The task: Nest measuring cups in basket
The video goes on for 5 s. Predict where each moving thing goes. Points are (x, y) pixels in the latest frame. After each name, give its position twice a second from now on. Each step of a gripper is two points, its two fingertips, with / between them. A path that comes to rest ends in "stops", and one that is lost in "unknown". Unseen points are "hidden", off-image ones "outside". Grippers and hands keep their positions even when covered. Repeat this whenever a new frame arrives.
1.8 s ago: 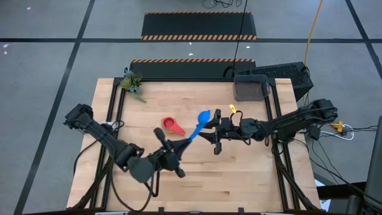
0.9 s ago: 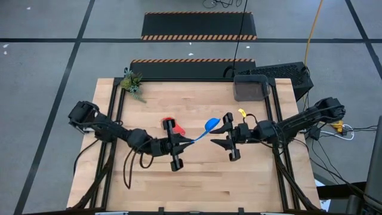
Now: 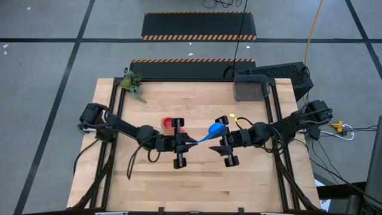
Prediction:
blue measuring cup: (213, 131) (221, 136) (219, 137) (216, 139) (201, 146) (202, 164) (204, 168) (205, 170) (205, 168) stops
robot's left gripper: (196, 145)/(196, 145) (204, 148)/(204, 148) (207, 147)/(207, 149) (196, 138)/(198, 151) (186, 144)/(185, 153) (187, 151)/(184, 157) (192, 157)/(189, 160) (194, 165)/(191, 168) (196, 163)/(194, 164) (197, 160)/(195, 160) (197, 160)/(195, 160)
robot's right gripper: (210, 146)/(208, 138) (212, 151)/(210, 144) (211, 147)/(211, 147) (210, 148)/(210, 148) (204, 155)/(204, 155) (207, 170)/(207, 170) (214, 179)/(214, 179) (211, 175)/(211, 175) stops

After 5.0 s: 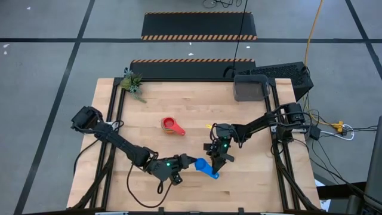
blue measuring cup: (205, 167) (206, 168) (202, 160) (196, 149) (184, 134) (175, 127) (175, 128) (176, 130) (175, 130) (178, 127) (176, 125)
robot's left gripper: (197, 160)/(195, 160) (196, 161)/(196, 161) (195, 157)/(195, 157) (188, 146)/(188, 146) (170, 132)/(170, 132) (164, 127)/(164, 127) (164, 126)/(164, 126) (165, 127)/(165, 127) (166, 128)/(166, 128) (161, 115)/(164, 121) (158, 113)/(163, 121)
robot's right gripper: (212, 174)/(212, 174) (212, 174)/(212, 174) (209, 170)/(205, 169) (205, 161)/(201, 159) (200, 139)/(198, 134) (196, 131)/(195, 119) (194, 138)/(195, 128) (186, 136)/(187, 132) (185, 134)/(185, 132) (187, 128)/(187, 128) (186, 129)/(186, 129)

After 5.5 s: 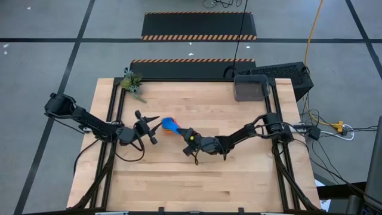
robot's right gripper: (177, 129)/(177, 129) (177, 128)/(177, 128) (177, 128)/(177, 127) (177, 129)/(176, 127) (179, 129)/(178, 127) (182, 129)/(180, 124) (184, 129)/(182, 122) (182, 129)/(186, 118) (178, 132)/(182, 121) stops

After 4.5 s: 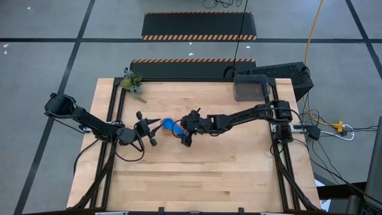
robot's right gripper: (177, 133)/(181, 122) (177, 133)/(181, 122) (178, 133)/(181, 122) (178, 132)/(182, 122) (179, 130)/(183, 120) (181, 138)/(182, 126) (180, 131)/(184, 120) (179, 135)/(182, 124) (180, 134)/(182, 127) (180, 132)/(182, 127) (182, 142)/(183, 130)

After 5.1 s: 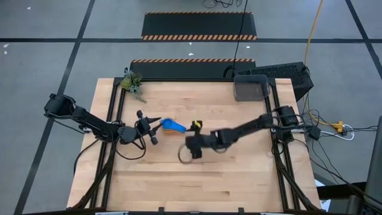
robot's right gripper: (184, 144)/(185, 131) (191, 143)/(190, 135) (186, 137)/(183, 132) (186, 135)/(182, 130) (186, 135)/(182, 128) (187, 134)/(182, 128) (187, 133)/(183, 127) (189, 133)/(184, 127) (189, 133)/(185, 127) (187, 133)/(185, 130) (185, 132)/(184, 129)

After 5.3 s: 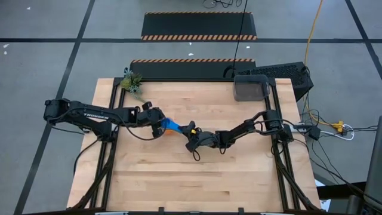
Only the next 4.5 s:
stack of multicoloured measuring cups: (171, 127) (170, 127) (170, 129) (170, 136) (172, 136) stops
robot's left gripper: (161, 118)/(163, 122) (162, 113)/(164, 118) (165, 119)/(166, 127) (163, 117)/(166, 127) (164, 125)/(166, 133) (163, 126)/(165, 133) (176, 125)/(181, 138) (180, 123)/(183, 132) (180, 124)/(182, 128) (181, 130)/(181, 133)

